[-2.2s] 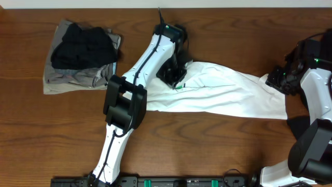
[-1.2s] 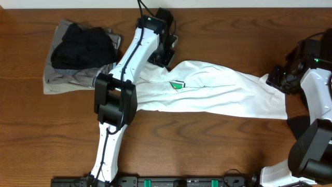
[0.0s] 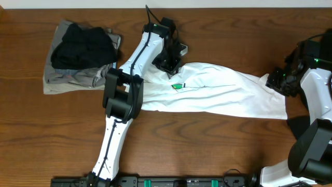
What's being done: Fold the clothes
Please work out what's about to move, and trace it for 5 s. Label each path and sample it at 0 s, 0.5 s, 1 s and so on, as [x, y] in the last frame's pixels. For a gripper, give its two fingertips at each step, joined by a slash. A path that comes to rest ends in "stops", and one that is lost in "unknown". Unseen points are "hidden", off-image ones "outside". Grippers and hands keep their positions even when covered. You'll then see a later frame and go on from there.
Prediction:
robot's left gripper: [174, 74]/[177, 75] [170, 62]/[171, 63] [165, 57]/[173, 63] [164, 77]/[168, 80] [167, 60]/[167, 60] [161, 62]/[161, 63] [158, 85]/[161, 87] [152, 62]/[161, 65] [154, 60]/[164, 64] [155, 69]/[164, 74] [153, 51]/[154, 51]

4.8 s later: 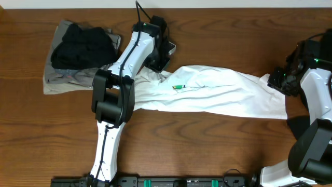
white T-shirt with green print: [206, 93] [202, 89] [199, 85] [196, 83] [196, 83] [196, 81] [195, 79] [194, 77] [194, 76] [198, 76] [204, 77]
robot's left gripper: [159, 69]/[159, 69] [141, 43]/[141, 43] [134, 43]/[140, 44] [134, 29]/[146, 31] [138, 39]/[147, 42] [143, 29]/[143, 29] [138, 27]/[139, 28] [129, 35]/[142, 37] [147, 67]/[152, 68] [150, 85]/[154, 85] [150, 92]/[154, 92]
robot's right gripper: [269, 84]/[276, 88] [269, 84]/[276, 88] [269, 84]/[276, 88] [269, 81]/[277, 86] [269, 81]/[277, 86] [269, 81]/[277, 86] [269, 82]/[277, 86] [269, 81]/[273, 83] [258, 92]/[260, 93] [258, 99]/[260, 100] [296, 92]/[297, 93]

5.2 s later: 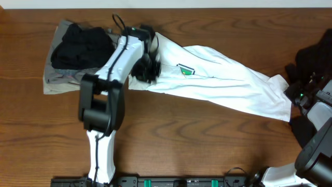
white T-shirt with green print: [206, 77] [206, 78] [205, 81] [203, 92] [201, 91] [201, 91] [201, 92] [201, 92] [201, 92] [201, 92] [201, 88]
robot's left gripper: [153, 78]/[157, 78] [163, 35]/[171, 37] [161, 60]/[163, 60] [155, 82]/[155, 82] [160, 38]/[168, 40] [163, 63]/[171, 65] [166, 70]/[174, 73] [170, 66]/[179, 70] [172, 64]/[181, 69] [178, 69]/[183, 71] [178, 70]/[180, 71]
robot's right gripper: [289, 87]/[290, 88] [283, 76]/[286, 78] [264, 76]/[267, 78] [268, 76]/[272, 79] [269, 76]/[274, 80] [268, 78]/[273, 82] [268, 79]/[273, 82] stops

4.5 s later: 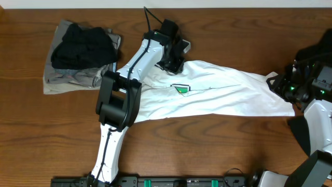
white T-shirt with green print: [201, 92] [201, 88] [200, 84] [200, 87] [204, 92] stops
robot's left gripper: [178, 69]/[183, 71] [178, 70]/[180, 71] [180, 51]/[181, 51] [179, 76]/[179, 77] [169, 96]/[170, 97] [168, 72]/[173, 75] [169, 97]/[169, 97] [183, 100]/[184, 100] [171, 85]/[176, 89] [167, 79]/[178, 81] [172, 88]/[183, 88]

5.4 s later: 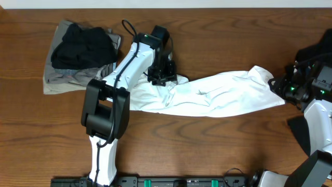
white T-shirt with green print: [204, 94] [204, 94] [202, 92] [201, 85] [202, 79] [204, 80] [206, 82] stops
robot's left gripper: [167, 85]/[178, 83] [169, 93]/[176, 91] [172, 80]/[172, 80] [172, 48]/[173, 48] [149, 37]/[169, 40] [140, 66]/[151, 66] [143, 83]/[152, 83] [144, 78]/[155, 78] [150, 59]/[167, 63] [153, 32]/[171, 37] [165, 23]/[180, 28]
robot's right gripper: [269, 81]/[275, 85] [269, 81]/[275, 85] [269, 81]/[275, 85] [269, 81]/[275, 85] [269, 81]/[276, 86] [270, 91]/[273, 93] [277, 111]/[278, 111] [287, 111]/[290, 114] [288, 98]/[294, 106] [275, 86]/[281, 93] [276, 76]/[283, 81]

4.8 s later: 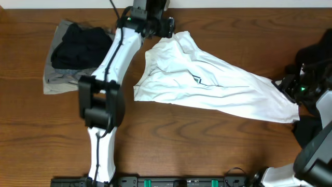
white T-shirt with green print: [208, 82] [208, 82] [207, 81] [203, 78] [199, 77] stops
robot's left gripper: [160, 21]/[177, 26] [174, 33]/[188, 38] [187, 40]/[188, 41] [172, 25]/[172, 26] [159, 21]/[171, 27] [165, 32]/[172, 36] [164, 27]/[165, 27] [154, 40]/[156, 40] [155, 38]/[156, 39] stops
robot's right gripper: [273, 80]/[279, 87] [273, 75]/[280, 81] [266, 80]/[273, 85] [266, 80]/[273, 85] [268, 81]/[277, 87] [263, 83]/[272, 88] [262, 83]/[271, 88] [267, 83]/[277, 89] [259, 84]/[267, 90] [257, 84]/[262, 88] [260, 84]/[260, 84]

